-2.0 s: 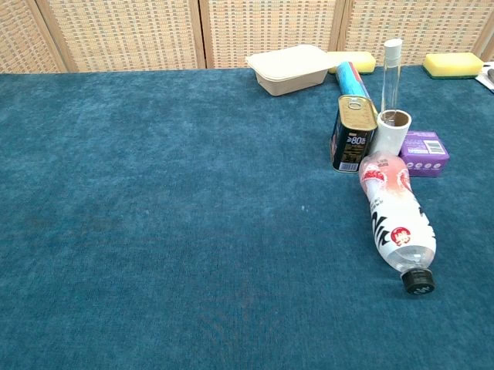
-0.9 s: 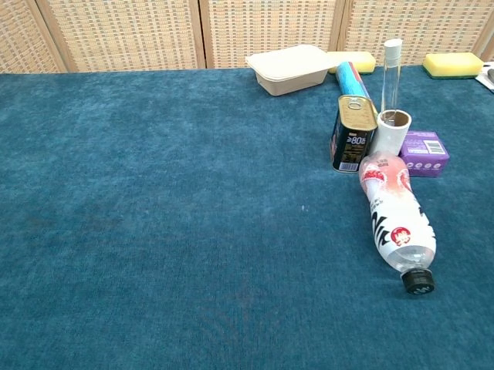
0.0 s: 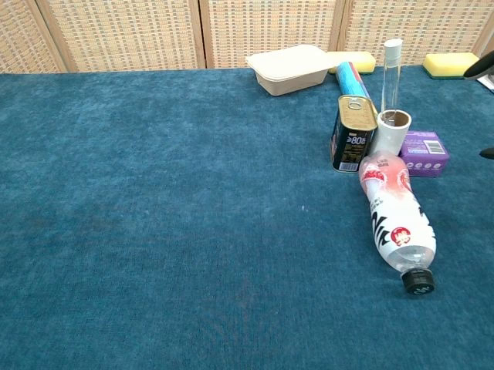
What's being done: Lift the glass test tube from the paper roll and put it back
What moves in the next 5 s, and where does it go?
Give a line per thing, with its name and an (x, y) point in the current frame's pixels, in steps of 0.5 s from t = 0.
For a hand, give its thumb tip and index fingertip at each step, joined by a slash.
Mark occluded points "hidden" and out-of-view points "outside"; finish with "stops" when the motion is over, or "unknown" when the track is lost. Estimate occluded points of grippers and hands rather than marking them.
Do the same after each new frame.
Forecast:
right robot hand: (481, 153)/(465, 75) (451, 125)/(435, 50) (428, 120)/(418, 52) (414, 127)/(406, 67) (393, 129)/(386, 72) (383, 124)/(377, 76) (375, 118)/(372, 76) (376, 110)/(374, 75) (386, 102)/(388, 66) (390, 102)/(392, 70) (385, 107)/(390, 78)

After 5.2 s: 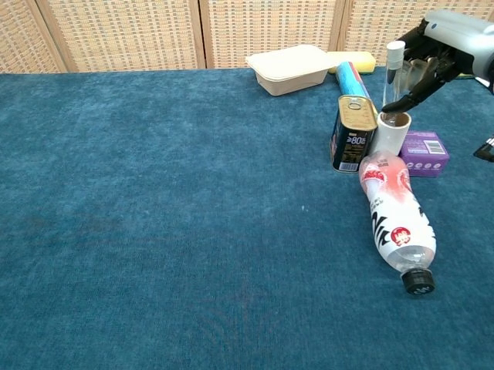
glass test tube with white cap: (391, 98) (393, 99) (398, 102) (396, 103) (399, 102) (396, 101) (394, 99) (391, 89) (391, 71) (391, 50) (388, 39)
right robot hand: (383, 109)/(389, 82) (377, 110)/(384, 82) (377, 109)/(391, 84) (374, 107)/(390, 83) (374, 104)/(392, 82) (369, 101)/(389, 80) (364, 97)/(386, 77) (359, 86)/(382, 66) (356, 67)/(381, 46) (353, 41)/(380, 18) (349, 19)/(377, 0)

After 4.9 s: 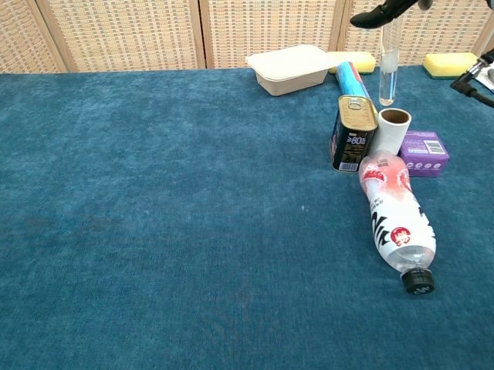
glass test tube with white cap: (391, 39) (376, 37) (410, 16) (441, 19) (458, 20) (471, 40) (492, 53) (492, 58) hidden hidden hidden
right robot hand: (351, 21)/(379, 0) (339, 10)/(368, 0) outside outside outside (429, 3)/(459, 0) (451, 9)/(481, 0) outside outside outside outside

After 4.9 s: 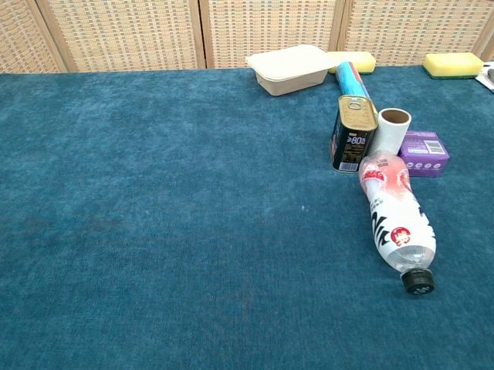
glass test tube with white cap: hidden (465, 51) (446, 47) (403, 48) (381, 45) (374, 42) (384, 43) (400, 46) (402, 47) (395, 53) (389, 64)
right robot hand: outside (421, 25)/(451, 0) (401, 21)/(430, 0) (360, 24)/(385, 0) (338, 23)/(362, 0) (332, 23)/(355, 0) (343, 25)/(366, 0) (359, 28)/(381, 0) (361, 28)/(384, 0) (354, 36)/(376, 9) (349, 51)/(370, 26)

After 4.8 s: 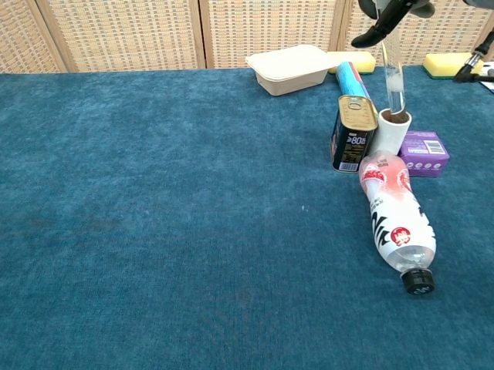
glass test tube with white cap: (392, 59) (384, 71) (376, 79) (371, 79) (376, 77) (382, 77) (384, 83) (386, 88) (392, 89) (393, 89) (388, 90)
right robot hand: (352, 43)/(374, 17) (346, 64)/(365, 39) (337, 78)/(355, 53) (331, 78)/(350, 53) (339, 77)/(357, 50) (348, 78)/(366, 50) (355, 82)/(370, 55) (366, 79)/(375, 54) (381, 70)/(385, 45) (396, 58)/(397, 30) (426, 45)/(421, 12)

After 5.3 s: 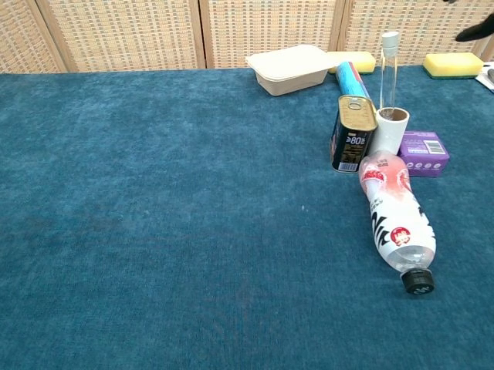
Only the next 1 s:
robot's right hand: (453, 18) outside outside

